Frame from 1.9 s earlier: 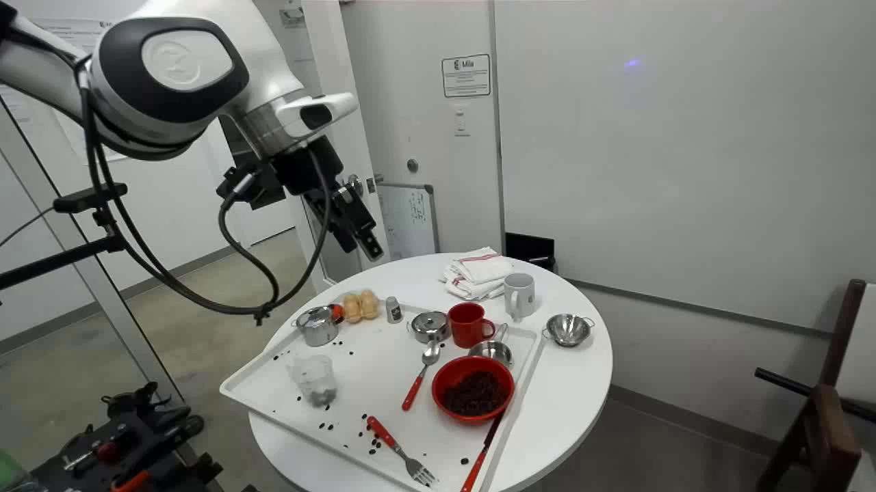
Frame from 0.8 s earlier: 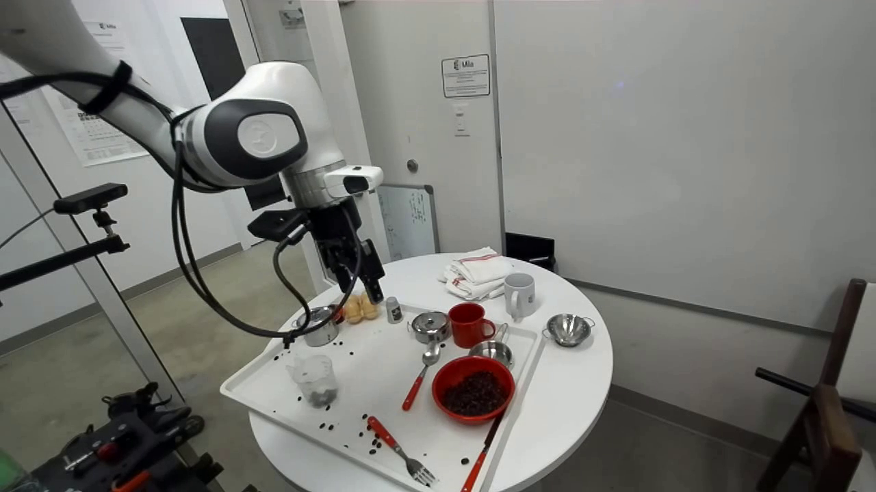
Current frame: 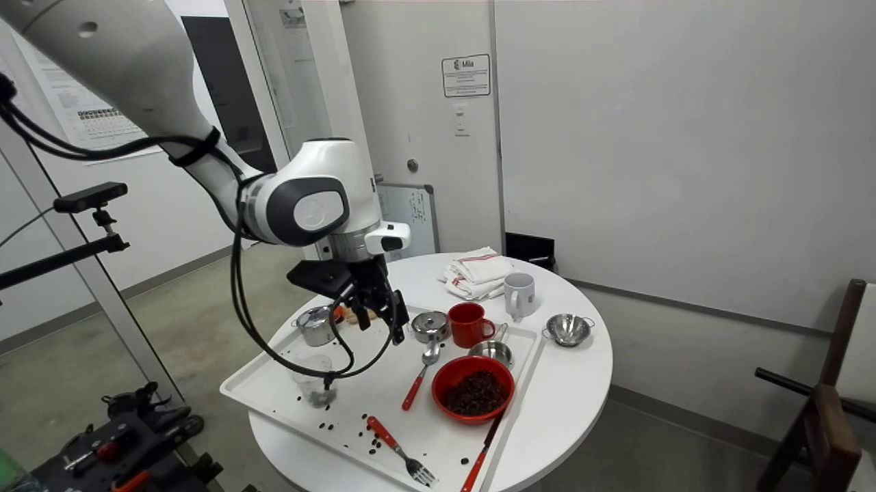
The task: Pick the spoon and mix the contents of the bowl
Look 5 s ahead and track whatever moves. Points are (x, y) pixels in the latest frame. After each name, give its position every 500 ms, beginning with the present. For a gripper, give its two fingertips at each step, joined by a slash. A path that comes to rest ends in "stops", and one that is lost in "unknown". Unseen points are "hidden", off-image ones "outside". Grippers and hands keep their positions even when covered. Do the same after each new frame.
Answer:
red-handled spoon: (422, 374) (422, 374) (422, 374) (422, 374) (422, 374) (422, 374) (422, 374) (420, 374) (419, 373) (414, 368) (412, 347)
gripper: (399, 342)/(368, 329) (398, 353)/(365, 341) (407, 348)/(374, 336) (397, 364)/(364, 352) (400, 384)/(365, 371) (412, 409)/(379, 392) (417, 410)/(385, 394) (413, 406)/(395, 397) (409, 399)/(402, 395) (401, 394)/(394, 390) (398, 373)/(391, 369)

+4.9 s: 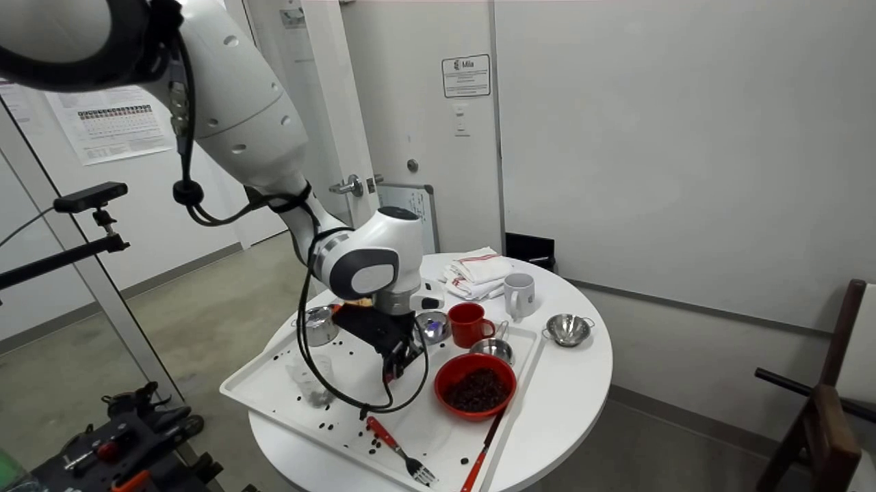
red-handled spoon: (411, 350) (422, 327) (422, 313) (426, 325) (433, 346) (429, 357) (421, 356) (418, 340) (433, 322) (476, 331) (507, 338)
gripper: (398, 378)/(391, 374) (408, 343)/(400, 340) (406, 319)/(398, 317) (407, 327)/(400, 325) (413, 352)/(407, 347) (407, 355)/(401, 350) (408, 360)/(402, 355) (385, 332)/(382, 326) (406, 314)/(406, 307) (449, 323)/(451, 316) (476, 322)/(481, 316)

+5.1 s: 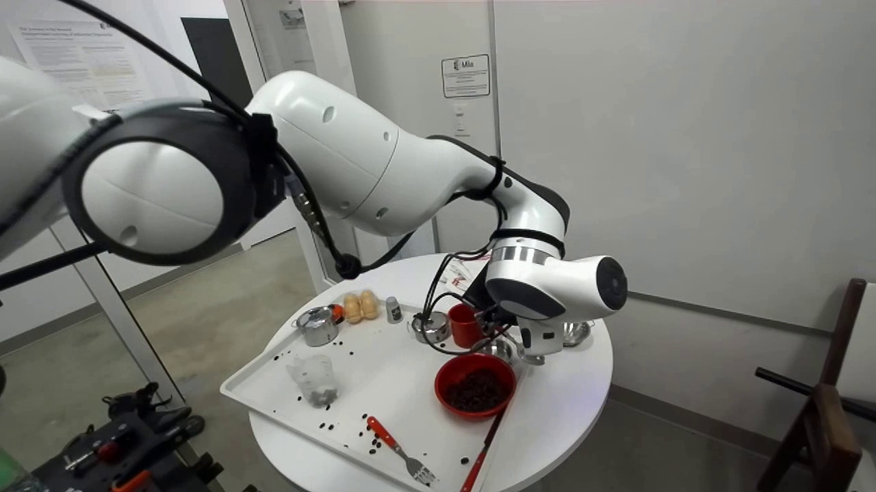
red-handled spoon: (511, 339) (503, 334) (492, 322) (466, 339) (440, 356) (420, 369) (439, 370) (446, 358) (421, 359) stops
red bowl of beans: (475, 387) (475, 387) (474, 387) (464, 386) (455, 386) (448, 385) (454, 385) (462, 384) (447, 382) stops
gripper: (477, 321)/(481, 315) (470, 320)/(474, 313) (455, 308)/(459, 300) (417, 315)/(421, 308) (395, 335)/(399, 329) (395, 355)/(399, 348) (416, 351)/(421, 344) (429, 345)/(434, 339) (397, 342)/(401, 336) (389, 352)/(392, 346) (400, 352)/(404, 346)

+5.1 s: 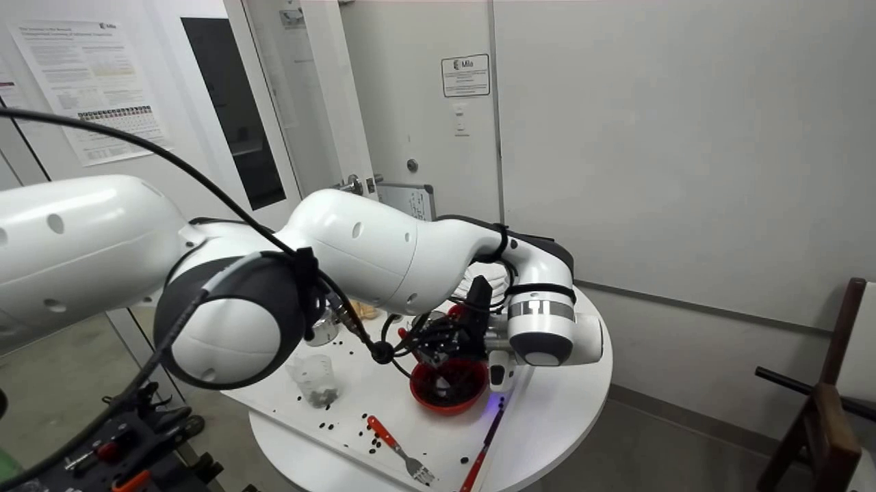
red-handled spoon: (426, 362) (417, 340) (407, 336) (412, 337) (428, 348) (444, 360) (443, 365) (434, 366) (424, 368) (418, 353) (413, 342)
gripper: (401, 348)/(404, 342) (391, 324)/(394, 319) (380, 321)/(382, 316) (394, 316)/(397, 310) (409, 322)/(414, 317) (428, 344)/(433, 339) (421, 337)/(426, 331) (393, 333)/(396, 328) (402, 348)/(406, 342) (410, 341)/(414, 334) (385, 325)/(388, 320)

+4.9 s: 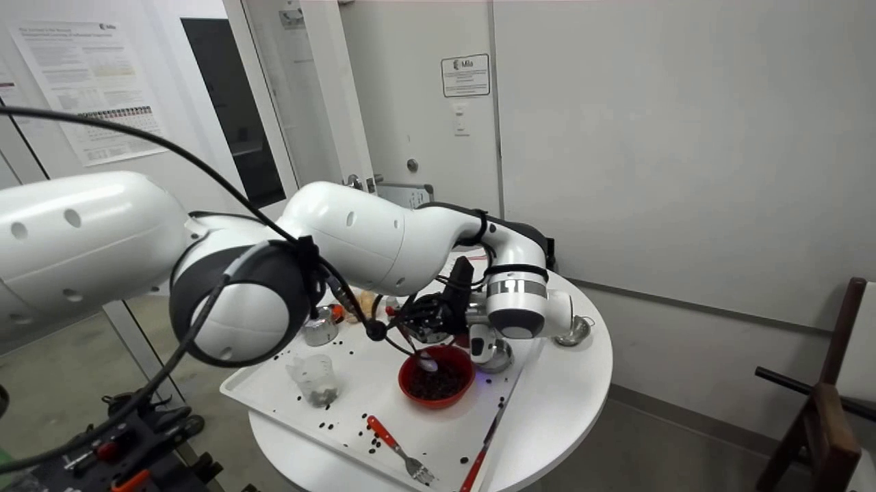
red-handled spoon: (412, 340) (416, 352) (421, 365) (420, 352) (407, 340) (398, 349) (406, 363) (417, 357) (417, 343) (402, 342) (399, 355)
gripper: (389, 325)/(392, 320) (373, 337)/(375, 332) (393, 353)/(396, 346) (402, 340)/(405, 333) (383, 324)/(386, 318) (371, 337)/(374, 331) (378, 352)/(381, 346) (393, 346)/(397, 340) (397, 330)/(400, 324) (377, 326)/(379, 320) (367, 350)/(369, 343)

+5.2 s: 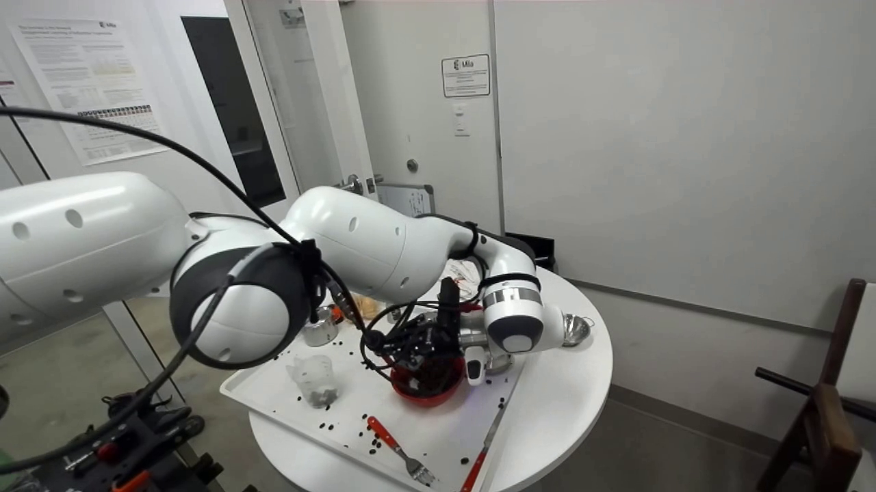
red-handled spoon: (401, 361) (417, 363) (415, 347) (398, 346) (393, 358) (412, 360) (423, 349) (429, 345) (439, 353) (426, 353) (409, 353)
red bowl of beans: (427, 374) (437, 374) (438, 374) (427, 371) (419, 375) (433, 376) (437, 376) (439, 375) (450, 376) (443, 370) (433, 363)
gripper: (372, 355)/(374, 348) (394, 353)/(396, 346) (388, 341)/(390, 334) (370, 342)/(371, 335) (363, 363)/(364, 355) (387, 359)/(389, 351) (394, 346)/(396, 338) (409, 338)/(412, 331) (419, 347)/(422, 340) (405, 359)/(408, 352) (375, 351)/(378, 344)

